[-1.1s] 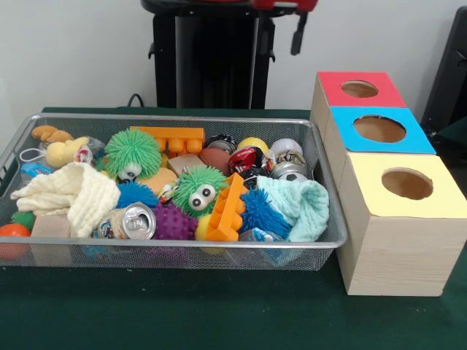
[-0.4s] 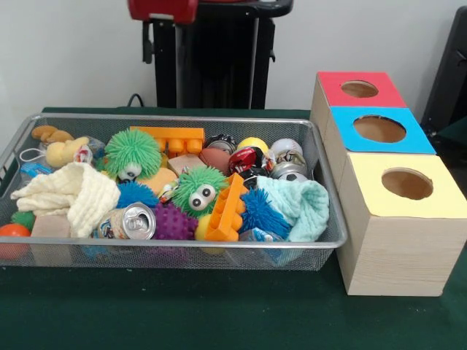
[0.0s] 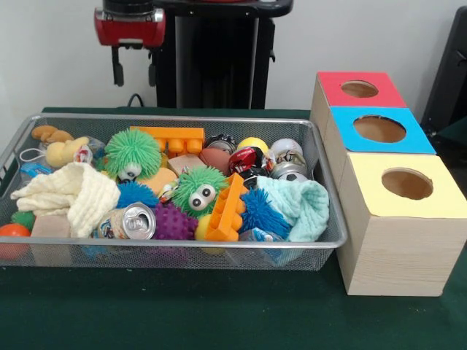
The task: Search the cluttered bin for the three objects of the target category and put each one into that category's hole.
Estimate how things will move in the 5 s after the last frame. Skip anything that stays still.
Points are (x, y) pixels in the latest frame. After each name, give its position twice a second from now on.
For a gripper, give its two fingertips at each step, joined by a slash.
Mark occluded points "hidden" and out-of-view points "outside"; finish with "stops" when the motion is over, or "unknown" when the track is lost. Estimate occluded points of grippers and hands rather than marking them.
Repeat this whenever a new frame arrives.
robot gripper: (119, 85)/(153, 86) (107, 115)/(142, 110) (85, 123)/(121, 120) (65, 135)/(102, 129) (59, 153)/(96, 147) (56, 164)/(93, 158) (51, 161)/(87, 153) (48, 154)/(84, 148) (54, 160)/(88, 153) (66, 168)/(101, 160) (76, 172)/(105, 166)

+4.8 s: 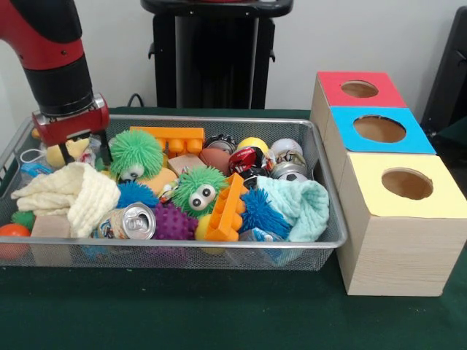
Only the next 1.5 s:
multicolored patterned cloth: (87, 166) (88, 172) (92, 170) (110, 141)
robot gripper: (72, 171)/(108, 163) (82, 174)/(101, 170) (90, 163)/(102, 159) (105, 122)/(118, 118)

